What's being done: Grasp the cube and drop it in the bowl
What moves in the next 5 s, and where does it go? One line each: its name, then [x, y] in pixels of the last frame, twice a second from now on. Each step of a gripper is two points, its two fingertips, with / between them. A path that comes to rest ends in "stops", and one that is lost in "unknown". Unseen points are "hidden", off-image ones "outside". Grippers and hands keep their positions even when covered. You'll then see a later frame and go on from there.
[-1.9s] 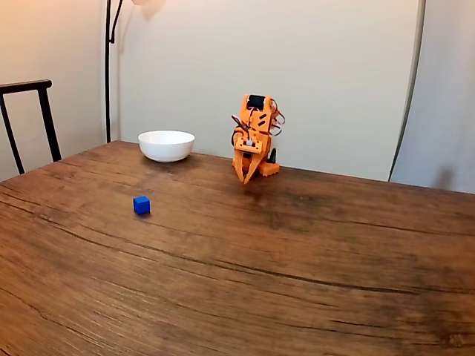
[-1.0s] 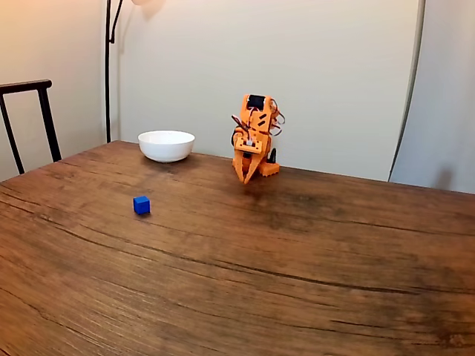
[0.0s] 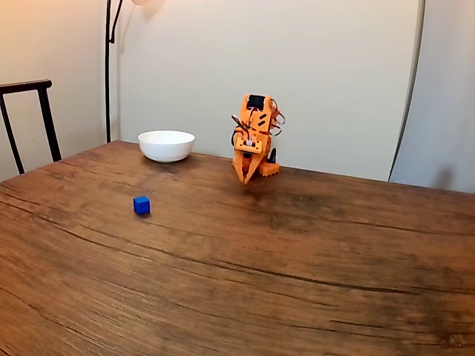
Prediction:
gripper: [242, 177]/[242, 177] [242, 177]/[242, 177] [240, 171]/[240, 171] [228, 156]/[228, 156] [218, 127]/[218, 127] [211, 113]/[211, 113] [187, 118]/[187, 118] [160, 136]/[160, 136] [149, 165]/[136, 159] [137, 183]/[115, 173] [132, 184]/[111, 174]

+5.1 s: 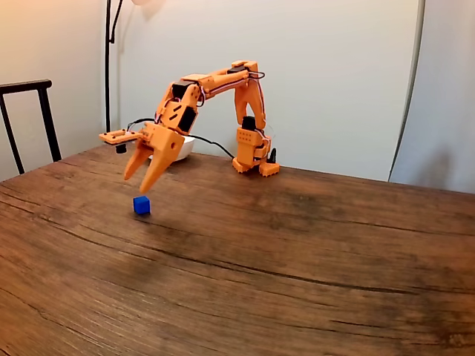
blue cube: [142, 205] [142, 205] [142, 205] [142, 205] [143, 206] [145, 208] [145, 208] [157, 197] [158, 157] [157, 128] [164, 120]
gripper: [129, 183]/[109, 173] [136, 191]/[113, 179] [128, 221]/[103, 207] [140, 221]/[115, 208] [140, 220]/[116, 208] [136, 218]/[127, 214] [137, 218]/[129, 214] [147, 208]/[139, 205] [148, 163]/[141, 160] [138, 123]/[134, 121] [156, 113]/[153, 112]

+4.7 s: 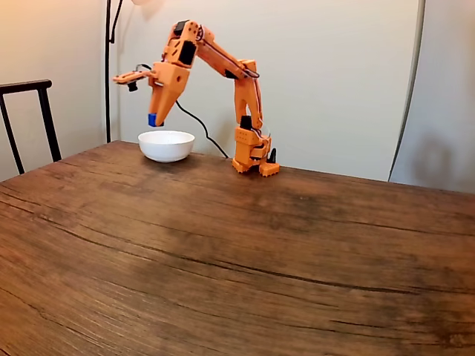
blue cube: [156, 119] [169, 120] [183, 121] [186, 118] [178, 113] hidden hidden hidden hidden hidden hidden
gripper: [141, 119]/[137, 118] [166, 110]/[163, 109] [182, 114]/[179, 113] [169, 117]/[170, 116] [165, 106]/[168, 107] [161, 117]/[165, 118] [161, 119]/[168, 120] [148, 109]/[148, 109] [151, 110]/[151, 110] [197, 122]/[197, 122] [238, 117]/[238, 117]

